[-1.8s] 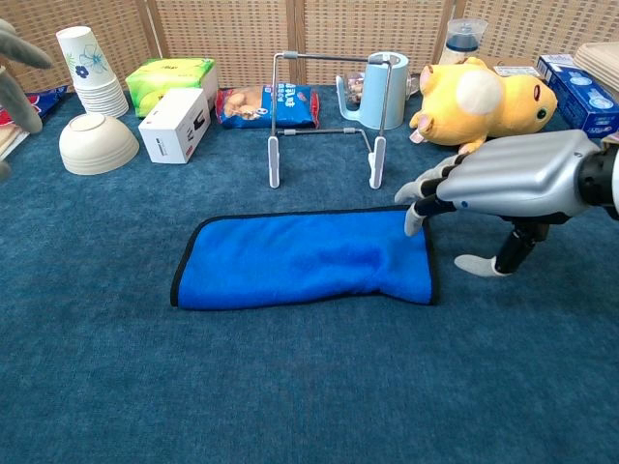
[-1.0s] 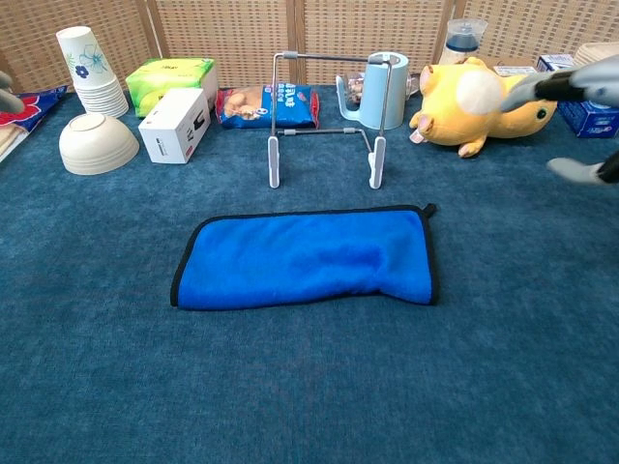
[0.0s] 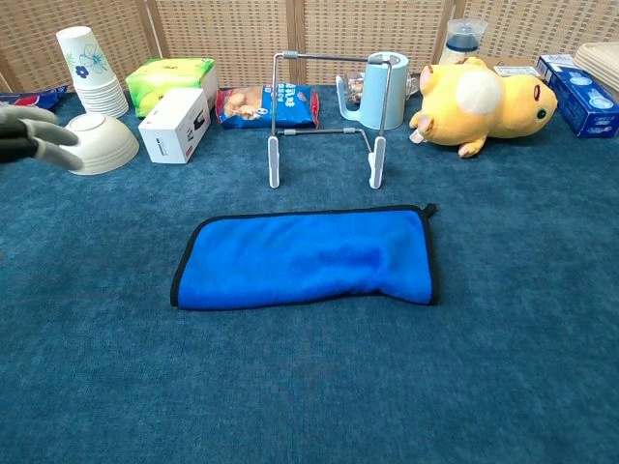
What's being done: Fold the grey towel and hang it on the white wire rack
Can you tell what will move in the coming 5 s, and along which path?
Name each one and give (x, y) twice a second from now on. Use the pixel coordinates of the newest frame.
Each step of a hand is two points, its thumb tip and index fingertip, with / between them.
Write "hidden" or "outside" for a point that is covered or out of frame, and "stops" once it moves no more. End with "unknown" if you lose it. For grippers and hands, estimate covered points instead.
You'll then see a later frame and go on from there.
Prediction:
blue towel with black trim: (306, 257) (306, 257) (306, 257) (306, 257) (306, 257) (306, 257) (308, 257) (310, 257) (309, 253) (305, 236) (278, 171)
left robot hand: (0, 254)/(79, 165) (84, 259)/(157, 185) (155, 263)/(222, 203) (175, 267)/(239, 210) (188, 267)/(248, 213) (195, 266)/(254, 212) (205, 264)/(253, 223) (213, 259)/(237, 235) (213, 245)/(224, 227) (210, 202)/(222, 182) (204, 89)/(221, 63)

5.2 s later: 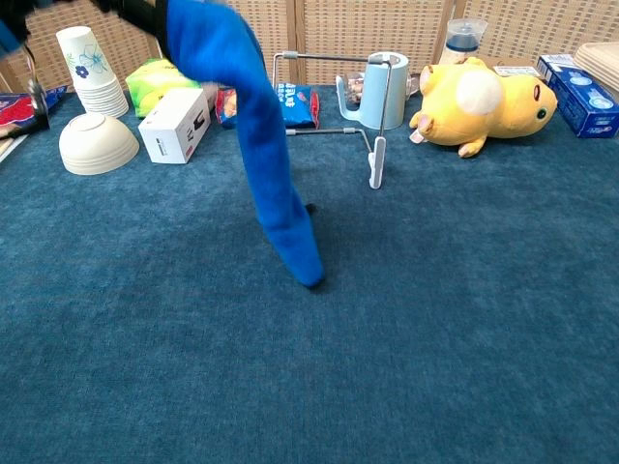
blue towel with black trim: (261, 134) (277, 89) (309, 56) (319, 43) (339, 41) (338, 53) (336, 67) (337, 80) (331, 93) (333, 102) (333, 102)
left robot hand: (201, 29)/(220, 0) outside outside outside outside outside outside (354, 39)/(379, 14) (341, 22)/(379, 0) outside outside

